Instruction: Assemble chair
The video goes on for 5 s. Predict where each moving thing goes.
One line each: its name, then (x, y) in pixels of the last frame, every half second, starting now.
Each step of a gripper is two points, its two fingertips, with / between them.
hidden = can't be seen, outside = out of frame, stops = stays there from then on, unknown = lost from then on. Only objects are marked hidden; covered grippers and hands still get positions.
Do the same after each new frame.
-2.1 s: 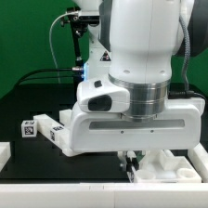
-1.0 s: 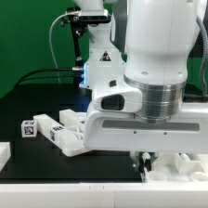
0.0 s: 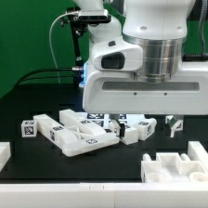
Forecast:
gripper: (125, 136)/(163, 136) (130, 136)/(167, 135) (129, 134)/(166, 133) (126, 125)/(161, 125) (124, 118)/(158, 125) (125, 113)/(157, 124) (125, 106)/(153, 116) (120, 110)/(147, 121) (131, 103)/(158, 114) (132, 110)/(159, 121) (129, 112)/(155, 123)

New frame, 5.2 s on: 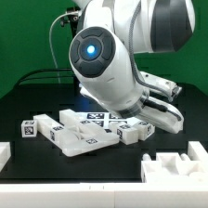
white chair leg: (144, 129) (144, 129) (144, 129) (145, 130) (144, 118) (143, 98) (153, 102) (164, 99) (166, 99) (163, 104) (159, 110)
gripper: (129, 113)/(154, 123) (134, 114)/(158, 125) (134, 119)/(158, 130) (137, 122)/(158, 132) (142, 123)/(153, 128) (141, 96)/(153, 101) (149, 100)/(162, 103) (158, 98)/(173, 100) (156, 100)/(172, 100) (162, 99)/(180, 99) (148, 112)/(165, 111)

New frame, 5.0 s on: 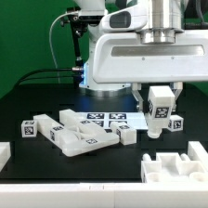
white chair leg: (159, 110) (175, 122) (181, 123) (188, 133) (195, 144) (202, 154) stops
gripper: (148, 112)/(165, 111) (163, 122)/(181, 122) (169, 123)/(187, 123) (188, 140)/(206, 140) (191, 148)/outside (192, 155)/outside (191, 157)/outside (182, 157)/outside (178, 152)/outside (186, 150)/outside (194, 150)/outside

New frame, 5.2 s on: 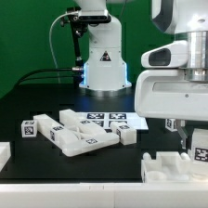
gripper: (194, 149)/outside (190, 149)/(206, 153) (183, 147)/outside (183, 147)/outside (188, 149)/outside (196, 151)/outside (193, 150)/outside (188, 149)/outside (180, 149)/outside (180, 152)/outside (192, 151)/outside

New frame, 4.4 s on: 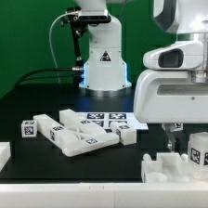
gripper: (180, 152)/outside (189, 152)/outside (192, 150)/outside (193, 150)/(205, 156) (181, 149)/outside (186, 145)/outside (196, 145)/outside (199, 145)/outside (201, 145)/outside (188, 143)/outside (180, 148)/outside

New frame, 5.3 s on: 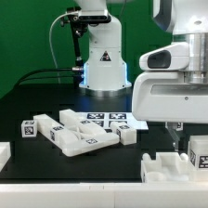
white chair seat: (177, 171) (177, 171) (177, 171) (177, 171) (177, 171) (177, 171) (177, 165) (172, 170) (171, 171) (169, 170) (167, 169)
white chair leg: (201, 159) (200, 159) (200, 159) (201, 160) (201, 160) (201, 160) (204, 159) (195, 160) (194, 159) (192, 158) (188, 156)
gripper: (182, 150)/outside (191, 149)/outside (192, 148)/(199, 155) (195, 148)/(198, 155) (188, 143)/outside (189, 148)/outside (200, 150)/outside (194, 151)/outside (201, 153)/outside outside outside

